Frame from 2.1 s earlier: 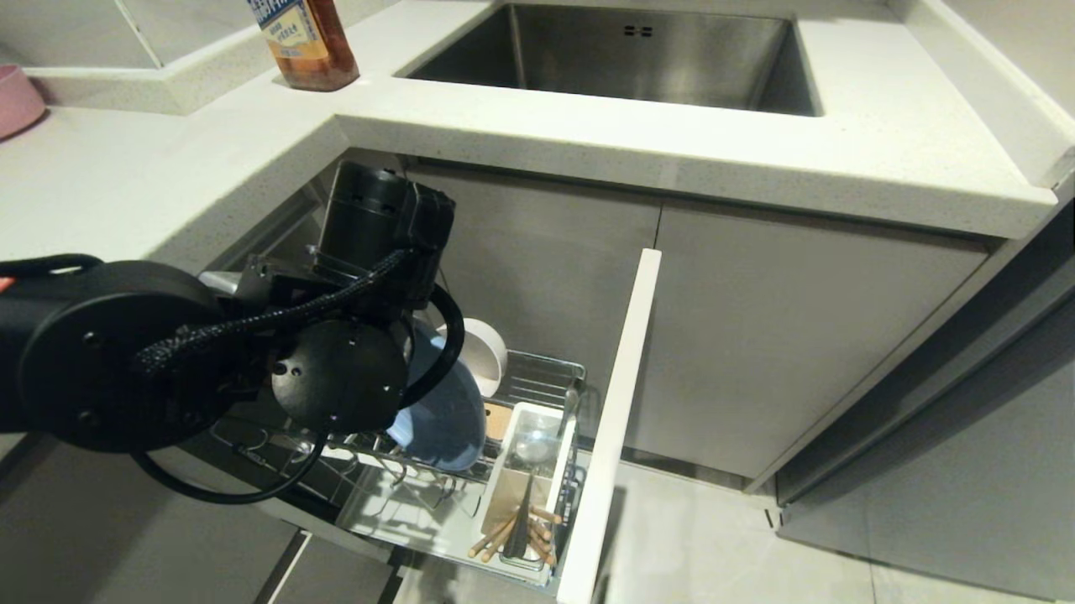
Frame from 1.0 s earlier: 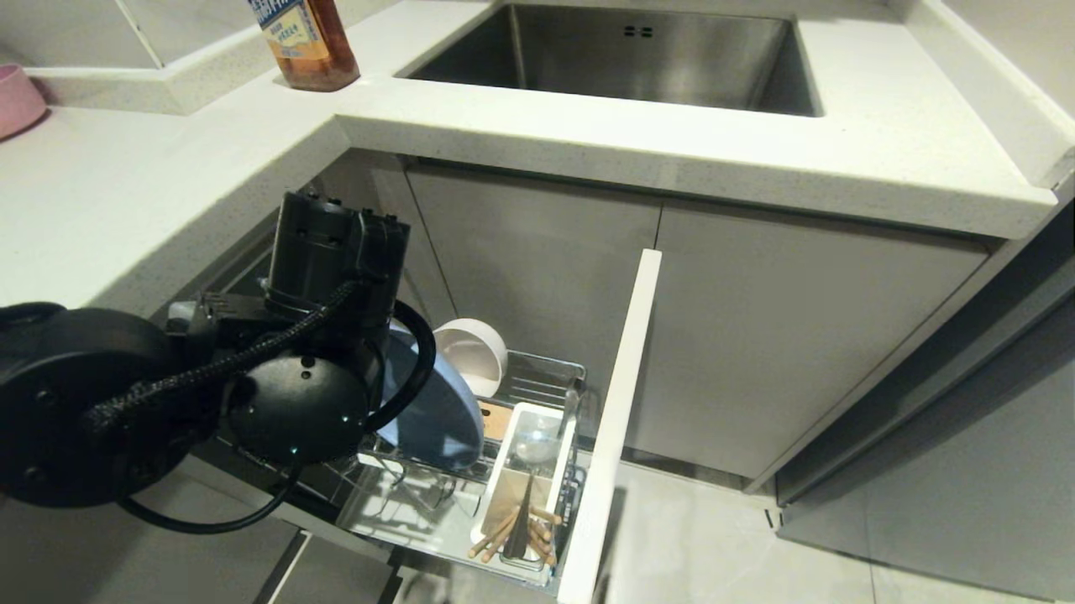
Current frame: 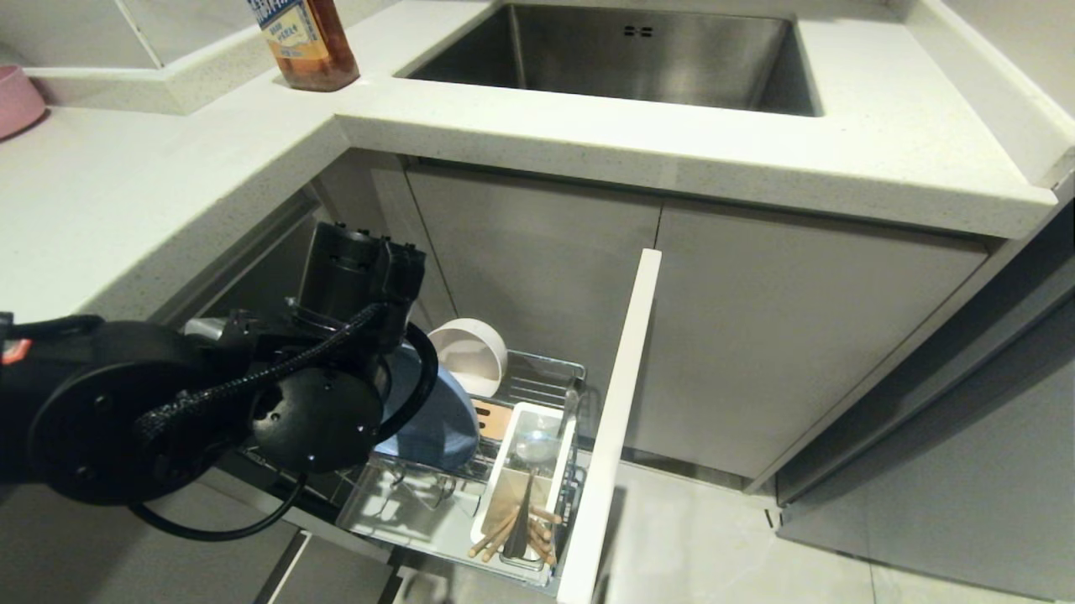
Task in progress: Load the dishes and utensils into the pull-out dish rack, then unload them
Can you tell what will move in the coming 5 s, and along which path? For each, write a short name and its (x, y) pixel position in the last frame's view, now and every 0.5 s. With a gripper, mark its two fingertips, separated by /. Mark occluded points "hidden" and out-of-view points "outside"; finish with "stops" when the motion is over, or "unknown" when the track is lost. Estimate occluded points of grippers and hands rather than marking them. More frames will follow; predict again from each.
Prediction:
robot's left gripper: (369, 341)/(370, 334) (364, 372)/(378, 310) (360, 388)/(384, 305) (346, 388)/(380, 295) (327, 338)/(357, 268) (296, 125)/(297, 123) outside outside outside outside outside

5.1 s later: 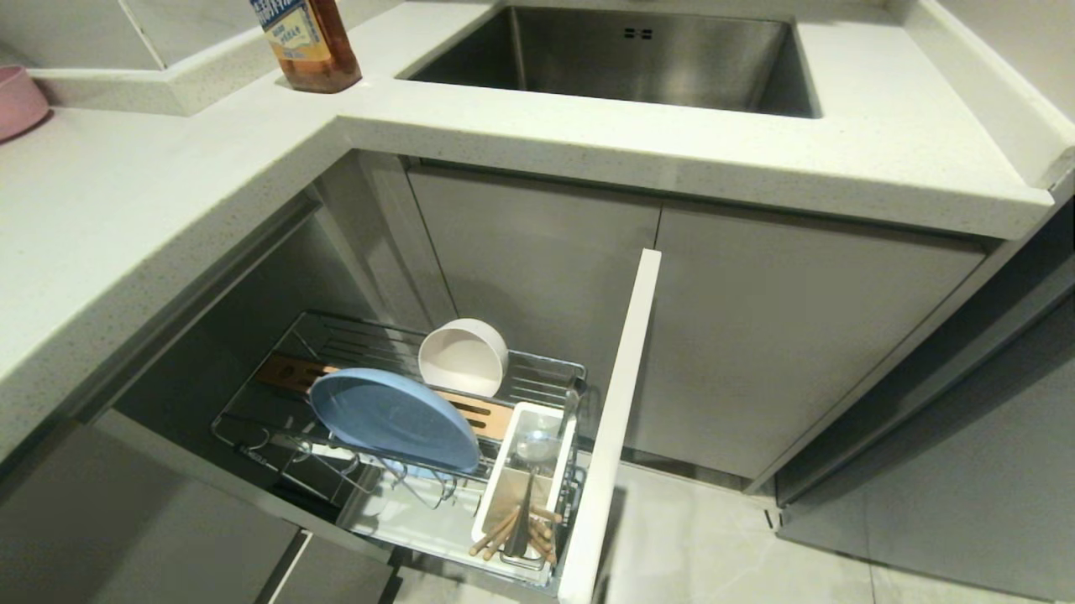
robot's left gripper: outside outside outside outside outside (136, 123)/(138, 121) (319, 240)/(320, 238) (356, 347)/(367, 337) (356, 421)/(417, 363) (379, 425)/(449, 357) (378, 436)/(450, 367)

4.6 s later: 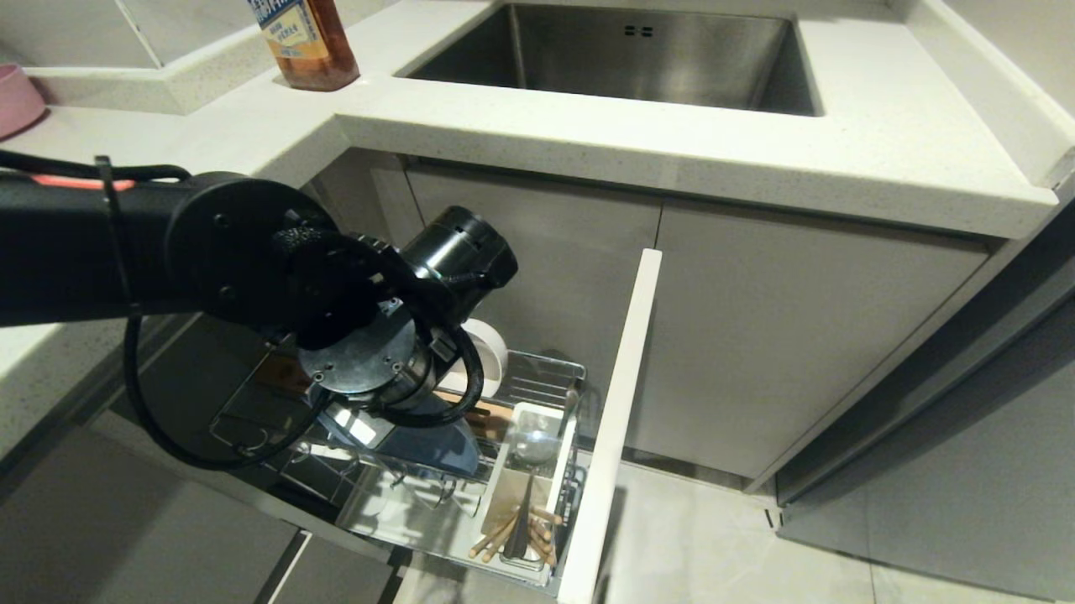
blue plate: (395, 421) (395, 421) (393, 424) (373, 418) (379, 361) (372, 281) (307, 197) (288, 162) (274, 85) (161, 14) (53, 35)
robot's left gripper: (382, 428)/(452, 360) (378, 438)/(451, 369) (400, 422)/(437, 387) (402, 401)/(413, 392) (406, 359)/(418, 350) (394, 245)/(411, 233) (318, 146)/(339, 139) (300, 137)/(319, 131) (288, 7)/outside outside outside

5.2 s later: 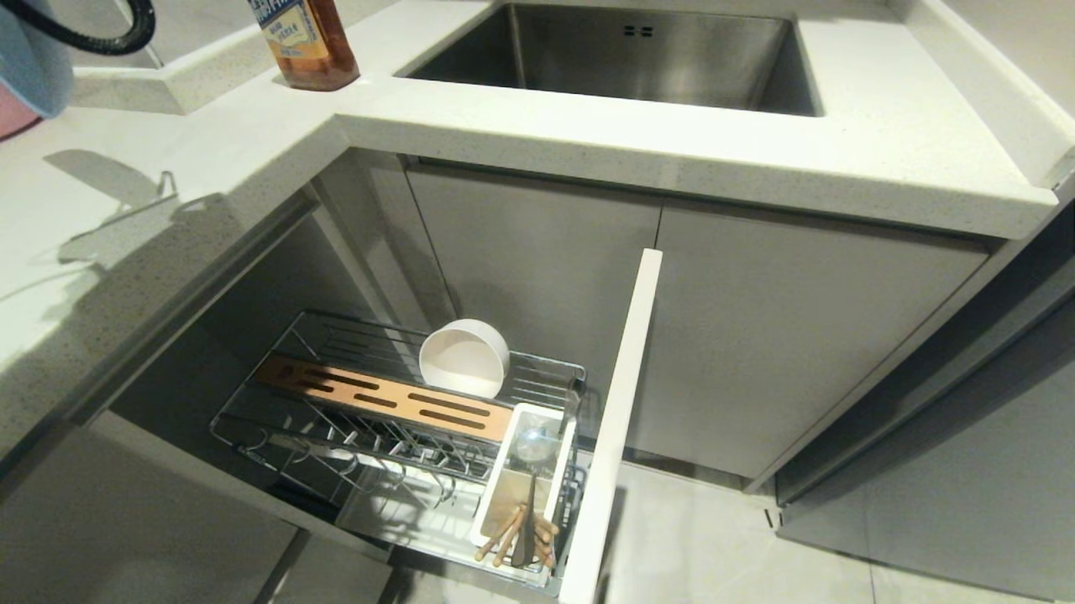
robot's left gripper: outside outside outside outside outside outside outside outside/(3, 269) outside (66, 267)/(68, 265) (307, 302)/(309, 300)

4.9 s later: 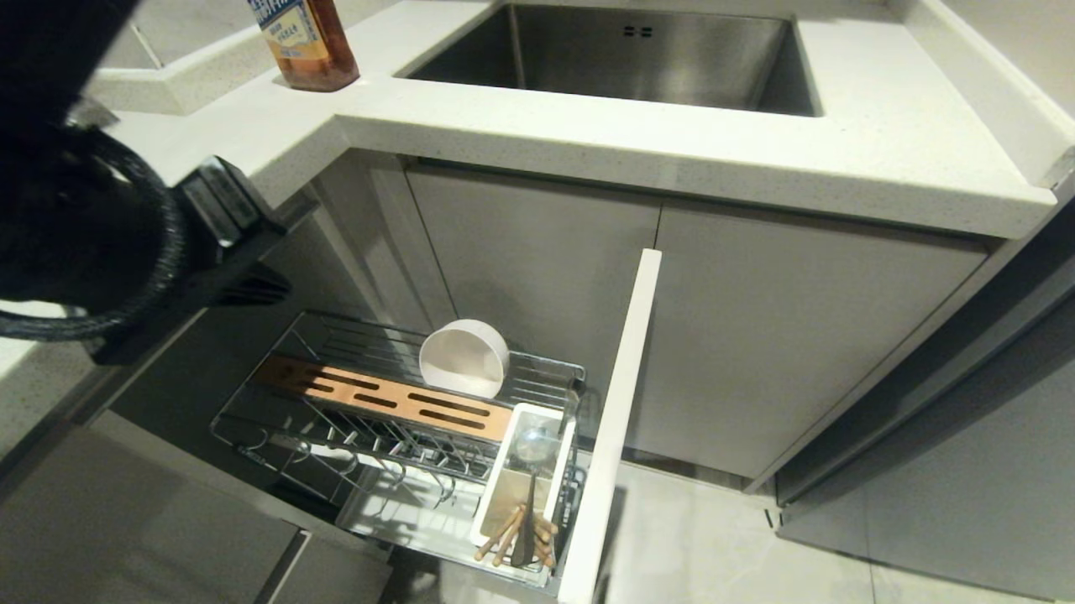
white bowl: (464, 361) (464, 361) (464, 361) (464, 361) (464, 361) (464, 361) (448, 355) (430, 329) (390, 267) (222, 170) (47, 163)
robot's left gripper: (283, 292)/(285, 291) (404, 350)/(406, 349) (428, 375)/(476, 346) (443, 362)/(504, 321) (453, 361)/(516, 318) (463, 350)/(506, 321) (486, 335)/(487, 334) (484, 315)/(485, 314) (454, 243)/(456, 242) (288, 110)/(291, 108) (64, 109)/(69, 107)

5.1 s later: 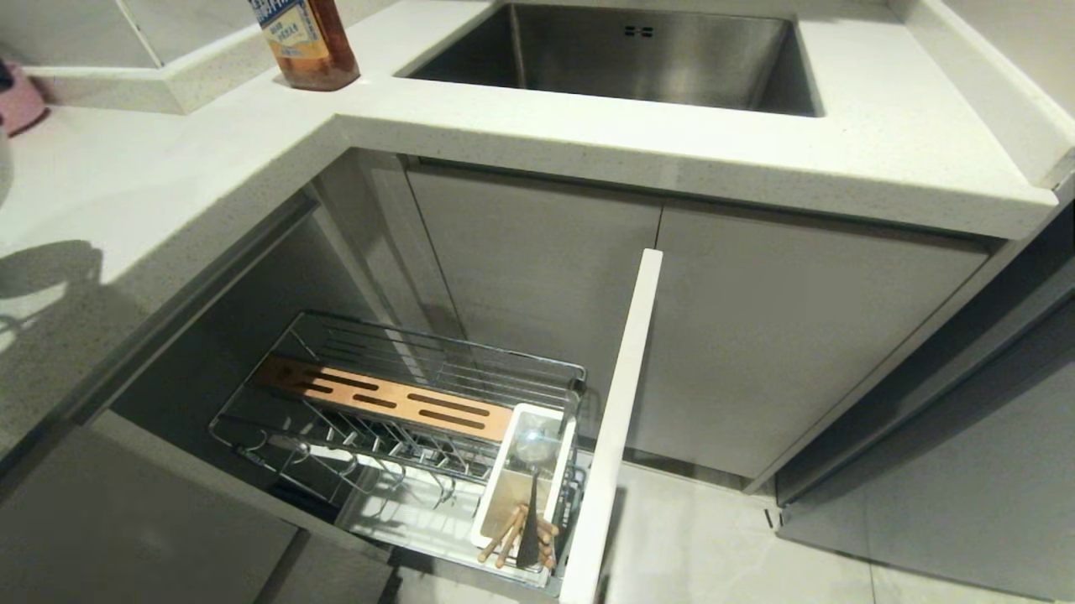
robot's left gripper: outside outside outside outside outside outside outside outside outside outside (175, 181)/(177, 180)

